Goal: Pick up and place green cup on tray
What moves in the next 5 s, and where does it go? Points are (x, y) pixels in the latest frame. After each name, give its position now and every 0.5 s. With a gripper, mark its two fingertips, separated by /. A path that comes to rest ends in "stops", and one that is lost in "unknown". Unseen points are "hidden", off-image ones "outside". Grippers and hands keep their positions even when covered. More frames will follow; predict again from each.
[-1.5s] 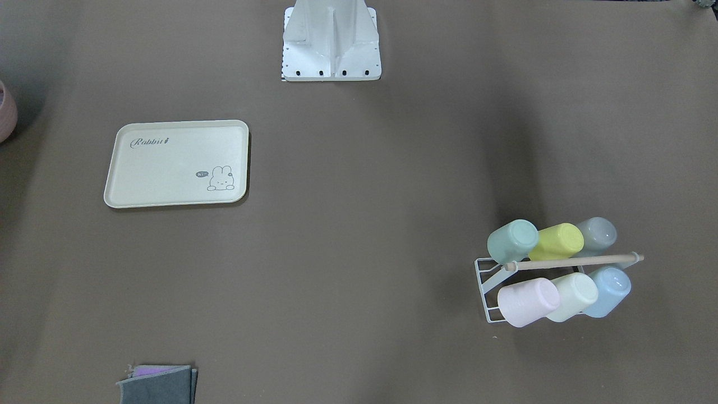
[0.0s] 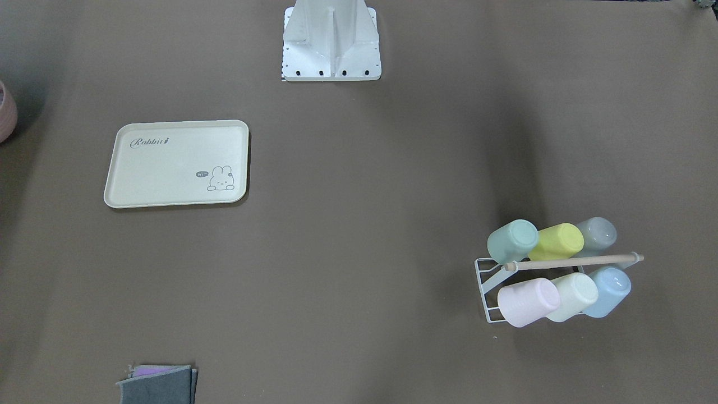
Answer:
robot's left gripper: outside outside outside outside/(710, 167) (689, 151)/(637, 135) (604, 132)/(553, 115) (539, 113)/(496, 93) (496, 143)/(483, 126) (484, 162)/(496, 147) (484, 192)/(504, 179) (471, 217)/(500, 203)
robot's right gripper: outside outside outside (8, 172)/outside (62, 181)/(25, 186) (94, 187)/(60, 191) (115, 192)/(86, 196) (125, 190)/(99, 194) (121, 190)/(107, 191) stops

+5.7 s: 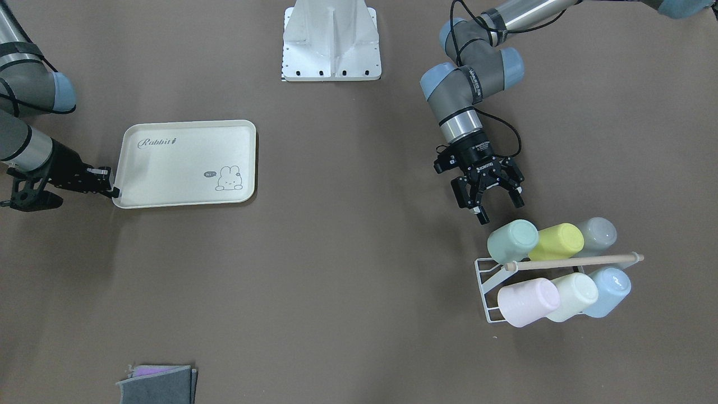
cream rabbit tray: (186, 164) (192, 166) (197, 169) (235, 173) (281, 178) (317, 180) (330, 178) (340, 189) (339, 192) (338, 195) (338, 198)
mint green cup: (513, 241) (513, 241) (513, 241) (513, 241) (513, 241) (513, 241) (513, 241) (516, 240) (520, 238) (524, 236) (527, 234)
robot's left gripper: (485, 222)/(517, 207) (489, 223)/(523, 208) (493, 228)/(527, 212) (491, 234)/(526, 218) (493, 239)/(527, 222) (492, 243)/(527, 226) (499, 248)/(533, 231) (505, 249)/(533, 235) (511, 249)/(536, 236) (513, 247)/(540, 234) (516, 244)/(543, 232)
robot's right gripper: (118, 191)/(115, 191) (119, 191)/(116, 192) (124, 193)/(122, 193) (156, 204)/(154, 204) (210, 206)/(208, 206) (248, 202)/(246, 202) (261, 206)/(259, 206) (271, 218)/(269, 219) stops

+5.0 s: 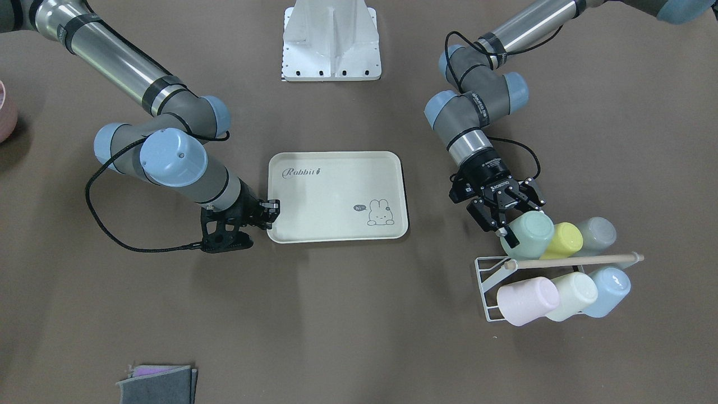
mint green cup: (527, 235) (530, 226) (533, 218) (520, 217) (460, 232) (400, 232) (350, 229) (336, 214) (322, 200) (311, 187) (312, 187)
robot's left gripper: (516, 245)/(543, 232) (523, 237)/(552, 225) (537, 221)/(571, 210) (511, 218)/(541, 217) (456, 236)/(465, 237) (393, 249)/(384, 240) (350, 237)/(336, 220) (319, 206)/(305, 185) (319, 201)/(303, 177) stops
robot's right gripper: (269, 223)/(266, 223) (275, 220)/(253, 223) (249, 226)/(210, 229) (153, 225)/(105, 233) outside outside outside outside stops

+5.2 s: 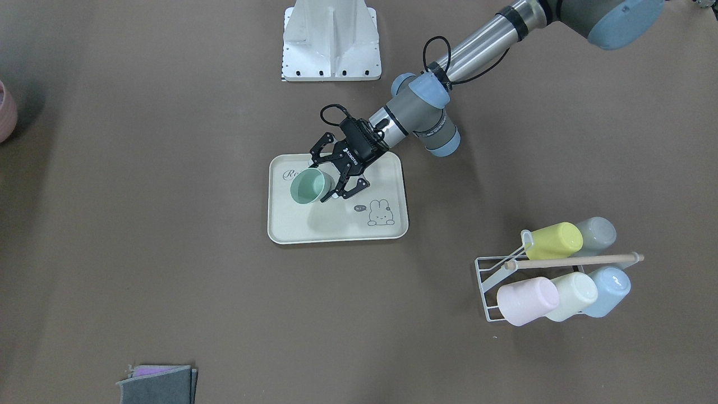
mint green cup: (312, 186) (320, 182) (328, 178) stops
robot's left gripper: (319, 197)/(303, 175) (319, 197)/(303, 174) (323, 196)/(302, 164) (332, 191)/(310, 159) (331, 185)/(309, 151) (351, 212)/(322, 176) (375, 231)/(330, 197) (530, 279)/(465, 258) (686, 270)/(626, 262) outside outside

